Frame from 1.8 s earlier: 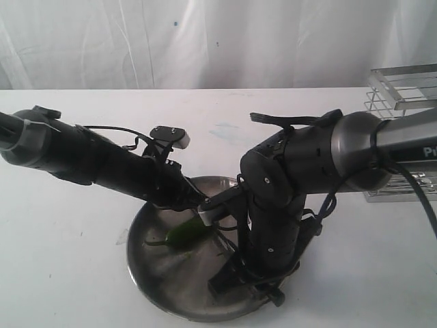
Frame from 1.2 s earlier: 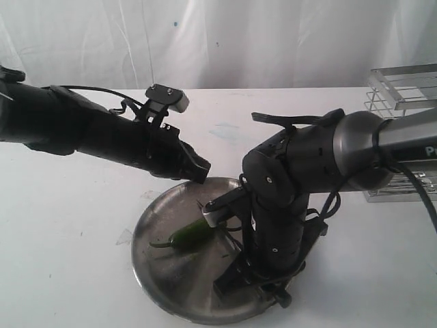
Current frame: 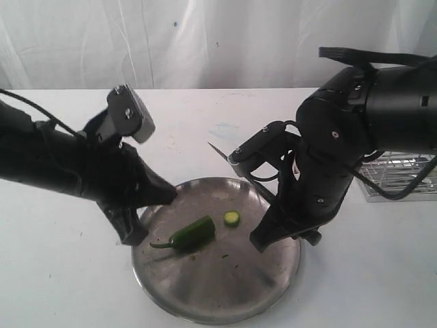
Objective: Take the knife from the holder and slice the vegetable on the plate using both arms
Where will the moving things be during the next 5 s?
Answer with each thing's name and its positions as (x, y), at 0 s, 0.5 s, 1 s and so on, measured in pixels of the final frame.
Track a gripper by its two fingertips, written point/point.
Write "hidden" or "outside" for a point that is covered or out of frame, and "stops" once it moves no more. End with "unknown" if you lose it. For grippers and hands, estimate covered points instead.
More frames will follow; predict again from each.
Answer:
black knife: (263, 191) (272, 210) (283, 191) (263, 202) (244, 213) (225, 223) (229, 243) (224, 237) (226, 243) (226, 248) (227, 252)
robot's left gripper: (171, 192)/(172, 194) (168, 222)/(179, 253) (181, 237)/(183, 246) (172, 185)/(179, 196) (181, 191)/(182, 193) (171, 184)/(173, 184) (181, 196)/(183, 197) (185, 167)/(186, 167) (195, 163)/(197, 164) (200, 164)/(202, 165) (201, 182)/(203, 182)
robot's right gripper: (289, 235)/(299, 227) (299, 256)/(309, 248) (307, 234)/(317, 227) (281, 257)/(291, 250) (252, 277)/(264, 268) (248, 274)/(259, 265) (251, 299)/(262, 290) (236, 288)/(249, 282) (239, 293)/(252, 288) (241, 305)/(254, 299) (241, 305)/(254, 299)

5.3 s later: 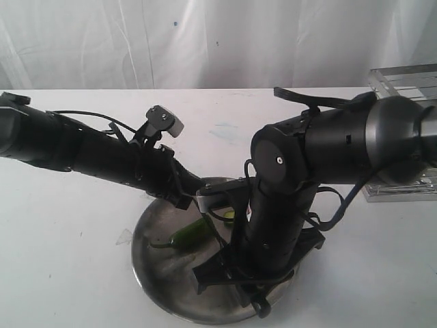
black knife: (227, 252) (227, 258) (228, 264) (227, 264) (227, 264) (232, 261) (239, 258) (239, 253) (237, 249) (229, 241) (230, 239)
robot's left gripper: (201, 185)/(202, 186) (201, 207)/(202, 208) (201, 209)/(203, 210) (200, 207)/(202, 208) (201, 195)/(203, 196) (202, 211)/(204, 212) (199, 215)/(200, 215) (199, 185)/(201, 185) (199, 183)/(201, 184) (198, 183)/(200, 184) (189, 179)/(191, 180)
robot's right gripper: (241, 305)/(254, 299) (240, 306)/(253, 300) (242, 316)/(255, 310) (241, 317)/(254, 311) (240, 317)/(253, 311) (247, 313)/(259, 307) (267, 301)/(277, 291) (267, 299)/(277, 290) (263, 294)/(273, 285) (252, 284)/(262, 276) (251, 281)/(260, 272)

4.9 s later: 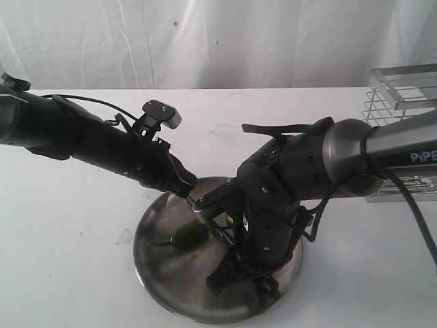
black knife: (230, 242) (235, 227) (249, 209) (244, 209) (237, 217) (234, 224) (229, 226) (230, 227) (229, 227) (224, 222) (222, 218)
round steel plate: (218, 250) (218, 250) (218, 250) (218, 250) (218, 250) (218, 250) (218, 250) (219, 251) (217, 250) (209, 243) (207, 237)
green cucumber: (187, 234) (187, 234) (187, 234) (187, 234) (187, 234) (187, 234) (187, 234) (187, 232) (185, 228) (179, 220) (179, 215)
cucumber slice: (211, 224) (205, 213) (204, 208) (204, 208) (204, 208) (197, 211) (187, 216) (188, 215) (189, 212) (186, 205) (185, 200)
robot's left gripper: (191, 180)/(193, 181) (189, 176)/(190, 176) (129, 201)/(131, 202) (107, 224)/(109, 224) (106, 232)/(108, 233) (107, 227)/(109, 227) (97, 232)/(120, 236) (122, 248)/(151, 242) (138, 240)/(145, 238) (130, 221)/(136, 219) (132, 198)/(137, 195)
robot's right gripper: (252, 284)/(262, 275) (257, 275)/(267, 267) (284, 258)/(294, 249) (260, 256)/(269, 249) (255, 260)/(264, 254) (252, 263)/(262, 256) (241, 234)/(258, 223) (278, 194)/(278, 194) (277, 194)/(277, 194) (275, 194)/(275, 194) (272, 194)/(272, 194)

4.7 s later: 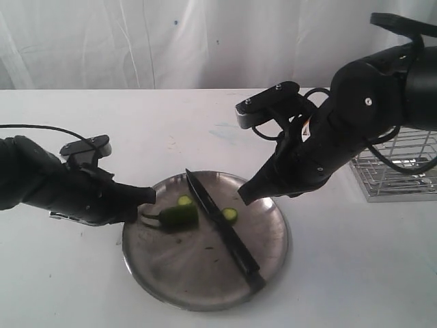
black knife: (221, 221) (222, 216) (224, 211) stops
round steel plate: (206, 240) (208, 235) (211, 231) stops
green cucumber: (177, 217) (180, 215) (182, 213) (182, 211) stops
cucumber slice: (229, 215) (230, 210) (231, 205) stops
robot's left gripper: (128, 213)/(135, 211) (129, 194)/(135, 192) (124, 209)/(148, 203) (108, 158)/(124, 155) outside outside outside outside outside outside outside
robot's right gripper: (272, 194)/(272, 194) (272, 195)/(272, 195) (273, 198)/(273, 198) (294, 179)/(294, 179) (331, 122)/(331, 122) outside outside outside outside outside outside

